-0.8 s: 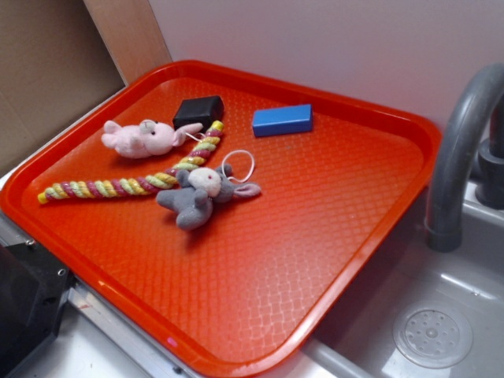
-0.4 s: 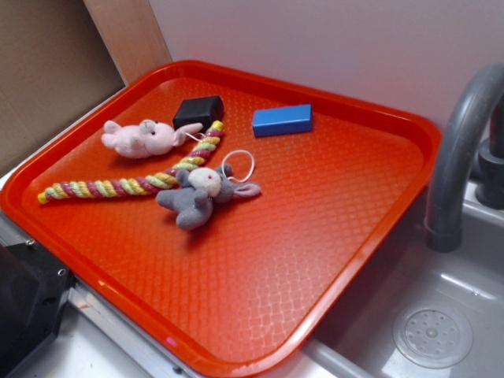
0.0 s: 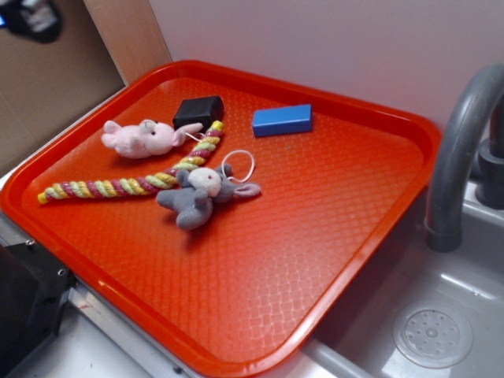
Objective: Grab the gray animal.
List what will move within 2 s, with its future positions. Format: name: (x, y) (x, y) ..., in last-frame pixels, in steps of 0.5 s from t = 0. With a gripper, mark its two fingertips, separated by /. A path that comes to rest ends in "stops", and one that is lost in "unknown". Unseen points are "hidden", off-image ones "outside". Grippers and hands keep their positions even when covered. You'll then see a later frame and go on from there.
gray plush animal: (203, 195) (203, 195) (198, 178) (184, 135) (171, 92)
robot's right gripper: (7, 16)/(49, 26) (142, 78)/(188, 96) (191, 167)/(227, 202) (200, 182)/(227, 213) (182, 136)/(208, 160)

